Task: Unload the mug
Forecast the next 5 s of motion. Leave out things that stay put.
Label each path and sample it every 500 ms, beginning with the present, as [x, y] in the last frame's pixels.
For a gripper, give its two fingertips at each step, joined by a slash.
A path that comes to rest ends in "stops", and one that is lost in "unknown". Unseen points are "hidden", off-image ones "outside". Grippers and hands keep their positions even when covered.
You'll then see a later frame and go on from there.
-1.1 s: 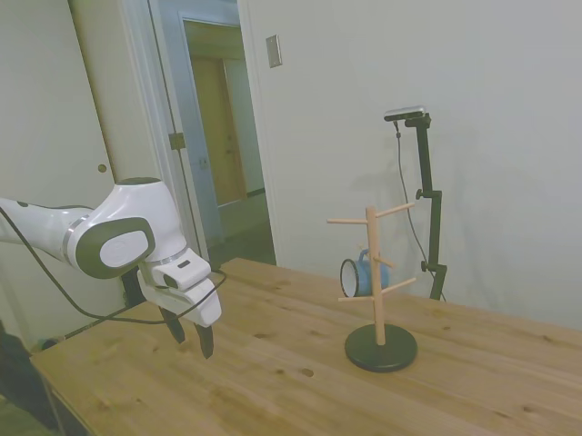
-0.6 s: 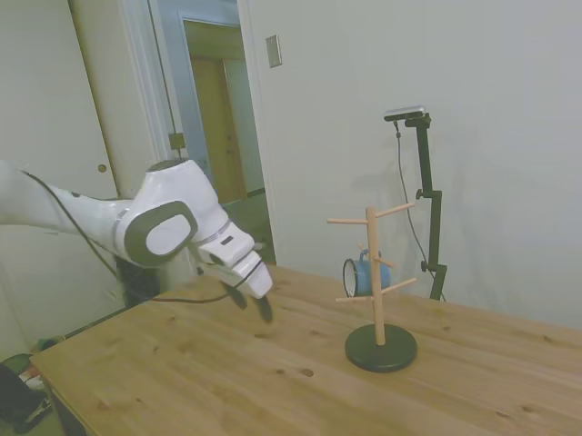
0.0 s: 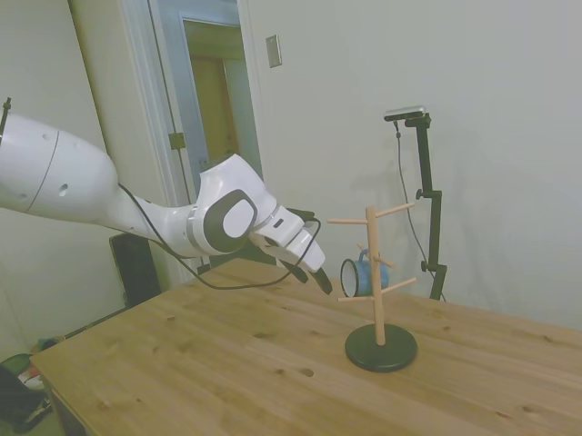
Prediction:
blue mug: [365, 276] [365, 276] [367, 276] [366, 276] [366, 274] [365, 273] [364, 272] [365, 272] [362, 270] [359, 266] [355, 262]
gripper: [328, 289]/[306, 279] [335, 278]/[315, 272] [346, 277]/[328, 271] [365, 273]/[348, 267] [378, 277]/[360, 270] [374, 276]/[361, 271] [367, 275]/[361, 273] [363, 273]/[363, 273] [360, 270]/[360, 270] [357, 267]/[357, 267] [353, 261]/[353, 261]

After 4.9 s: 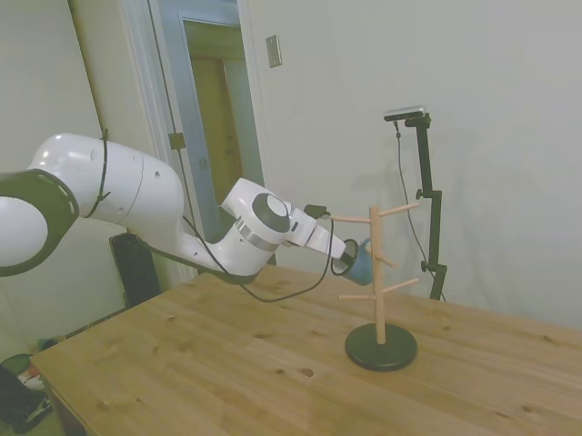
blue mug: [356, 263] [352, 259] [330, 257] [283, 257] [240, 264] [250, 313] [264, 343] [270, 352] stops
gripper: [353, 262]/[353, 262] [350, 257]/[350, 257] [341, 253]/[341, 253] [281, 255]/[281, 255] [229, 266]/[229, 266] [242, 314]/[242, 314] [256, 341]/[256, 341] [261, 350]/[261, 350] [262, 351]/[260, 350] [257, 326]/[245, 319] unknown

